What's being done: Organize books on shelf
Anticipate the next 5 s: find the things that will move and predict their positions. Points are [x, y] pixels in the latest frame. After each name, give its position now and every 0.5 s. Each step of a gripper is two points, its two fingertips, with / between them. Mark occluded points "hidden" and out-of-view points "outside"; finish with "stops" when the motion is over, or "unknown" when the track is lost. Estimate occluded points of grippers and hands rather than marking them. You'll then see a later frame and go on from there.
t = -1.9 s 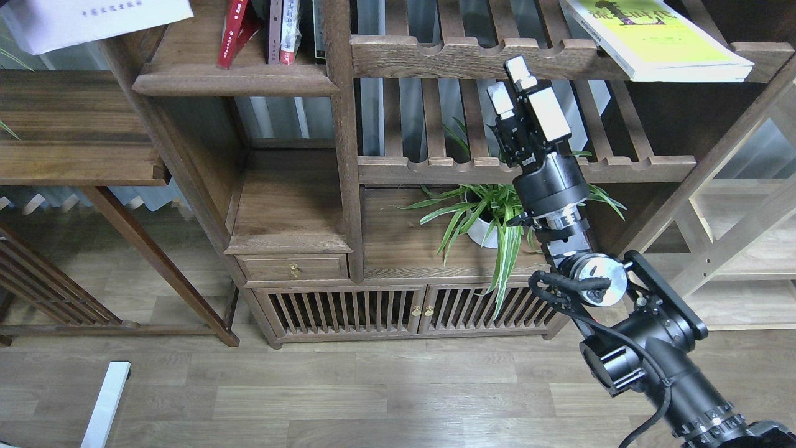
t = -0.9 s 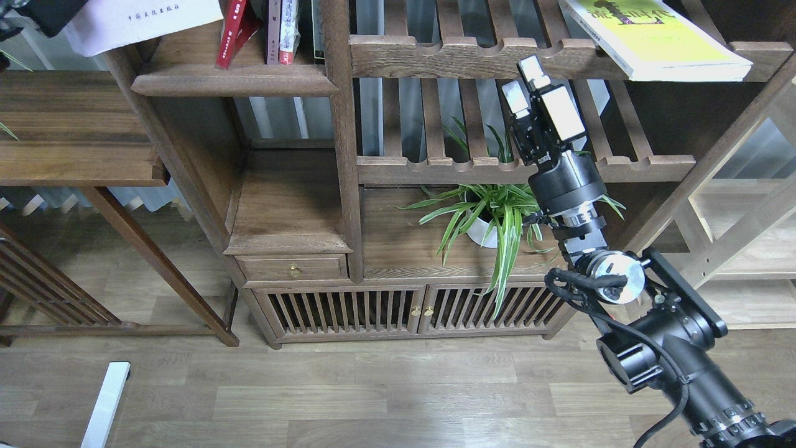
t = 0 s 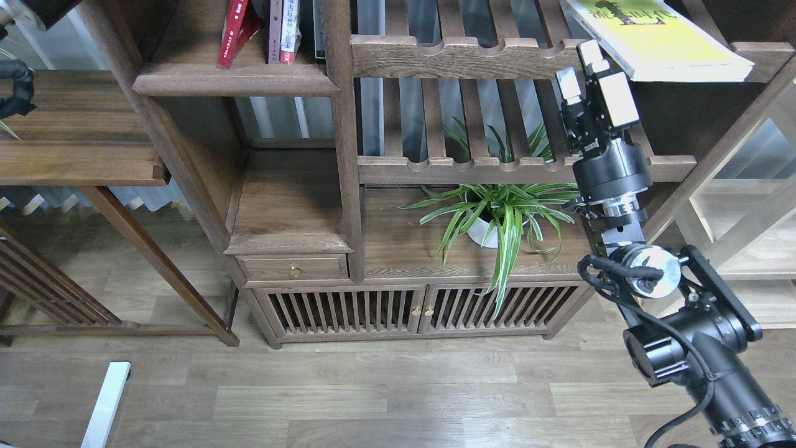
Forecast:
pale lavender book: hidden hidden hidden hidden [199, 2] [210, 4] [200, 17] [196, 24] [196, 25] [201, 28] [201, 30]
robot's right gripper: [598, 48]/[539, 66] [599, 49]/[540, 67] [606, 47]/[546, 64] [608, 54]/[549, 70] [607, 57]/[549, 71] [609, 57]/[551, 72] [610, 57]/[552, 72] [609, 64]/[551, 78] stops

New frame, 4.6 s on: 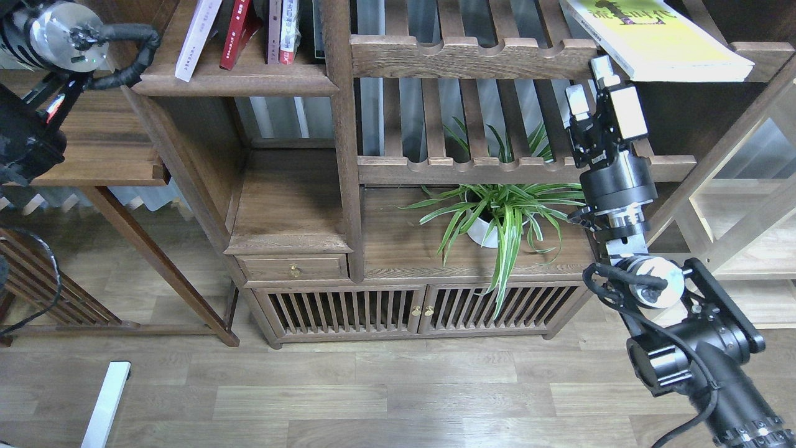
robot's left gripper: outside outside outside outside [346, 0]/[402, 65] [332, 68]/[384, 121] [365, 81]/[415, 136] [366, 82]/[415, 138] [367, 83]/[416, 139] [362, 79]/[412, 135] [360, 79]/[410, 135]
robot's right gripper: [609, 67]/[549, 82] [616, 69]/[553, 85] [621, 72]/[557, 86] [664, 80]/[598, 93] [697, 109]/[630, 121] [713, 99]/[645, 112] [739, 54]/[665, 69] [728, 69]/[662, 81] [718, 58]/[658, 70] [705, 50]/[646, 64] [688, 46]/[647, 57]

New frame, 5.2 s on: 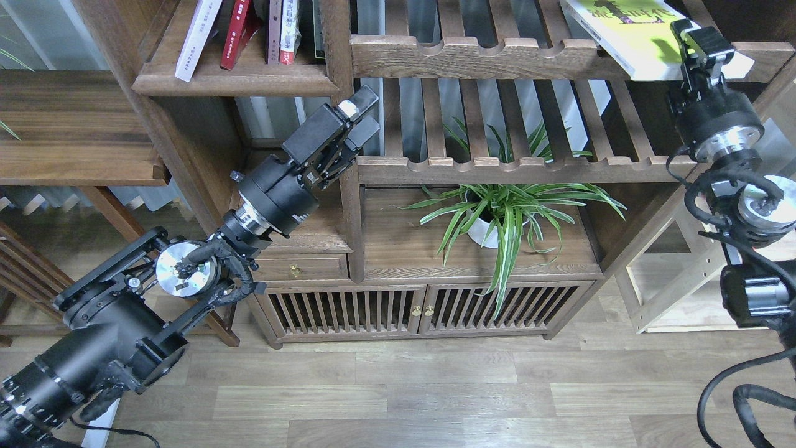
yellow-green book: [652, 32] [652, 29] [663, 11] [653, 11] [571, 28] [515, 31] [470, 31] [420, 39] [396, 47] [389, 51] [388, 51]
robot's left gripper: [360, 81]/[410, 137] [360, 83]/[409, 138] [358, 81]/[408, 137] [360, 80]/[410, 136] [374, 70]/[424, 129] [379, 65]/[430, 125] [391, 61]/[442, 122] [381, 49]/[435, 110] [376, 42]/[431, 101] [375, 26]/[433, 86] [359, 21]/[414, 73]
robot's right gripper: [691, 42]/[650, 52] [677, 39]/[675, 40] [685, 12]/[684, 12] [672, 14]/[671, 14] [584, 48]/[582, 49] [537, 47]/[536, 47] [485, 44]/[484, 45] [441, 59]/[439, 59] [433, 62]/[432, 63] [425, 64]/[424, 65] [425, 65]/[424, 66]

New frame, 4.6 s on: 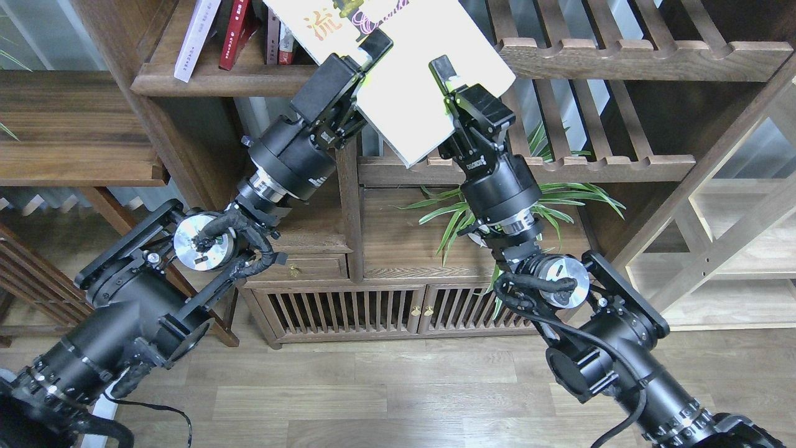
yellow-green book: [389, 51] [387, 52] [384, 52] [383, 52] [383, 52] [384, 52] [375, 57] [352, 66] [287, 65] [190, 46] [109, 19]
robot's left gripper: [370, 24]/[429, 83] [365, 19]/[420, 71] [373, 18]/[417, 59] [374, 19]/[402, 44] [386, 29]/[389, 32] [389, 29]/[390, 30] [385, 41]/[387, 43] [359, 55]/[362, 58] [290, 54]/[292, 57] outside outside
robot's right gripper: [425, 65]/[424, 65] [424, 65]/[422, 65] [420, 66]/[418, 67] [419, 64]/[418, 65] [420, 62]/[417, 64] [446, 56]/[405, 77] [474, 57]/[426, 83] [554, 34]/[501, 52] [572, 58]/[522, 78] [585, 118]/[537, 140] [583, 139]/[537, 162]

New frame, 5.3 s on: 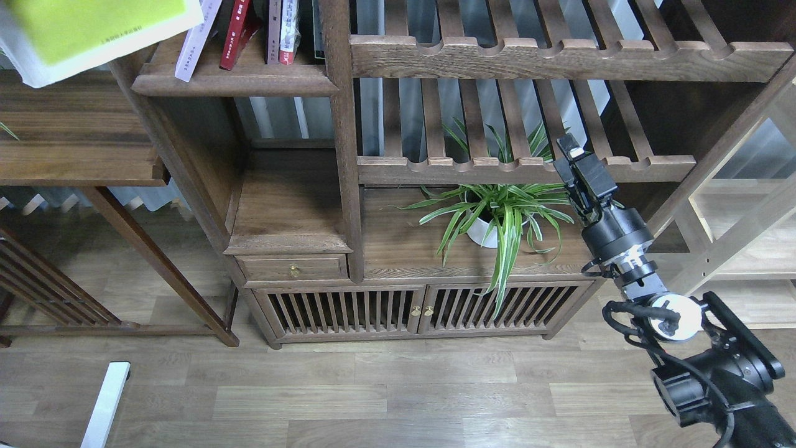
yellow-green book: [87, 14] [40, 6] [99, 9] [130, 8] [128, 6] hidden [168, 0] [166, 0] [170, 2] [190, 3] [205, 3]
robot's right gripper: [584, 138]/[538, 161] [583, 135]/[536, 158] [591, 131]/[544, 152] [597, 125]/[550, 145] [609, 124]/[560, 142] [619, 121]/[570, 138] [639, 125]/[588, 139] [639, 131]/[588, 145] stops

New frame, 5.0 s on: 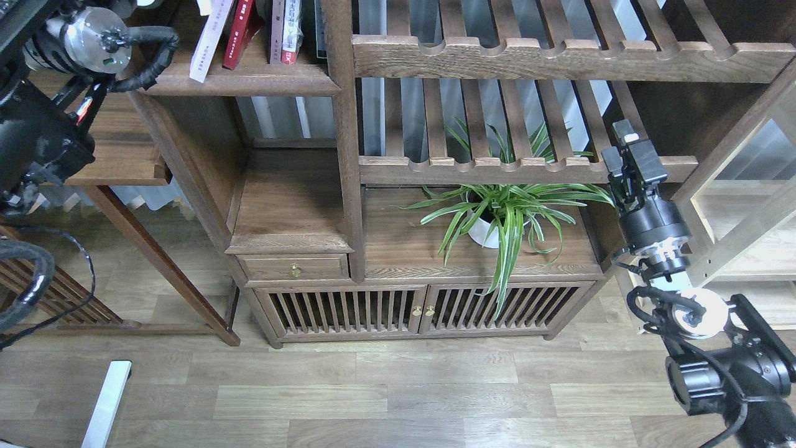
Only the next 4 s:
pale lavender book: [214, 31] [221, 32] [231, 34] [229, 34] [228, 34] [228, 34] [228, 34] hidden [228, 34]
yellow-green book: [205, 3] [211, 3] [215, 5] [197, 14] [178, 23] stops
robot's right gripper: [638, 131]/[588, 145] [638, 132]/[588, 146] [638, 132]/[588, 146] [632, 134]/[583, 148] [632, 133]/[583, 147] [634, 132]/[580, 147] [631, 124]/[574, 140] [620, 109]/[561, 125] [603, 78]/[543, 97]

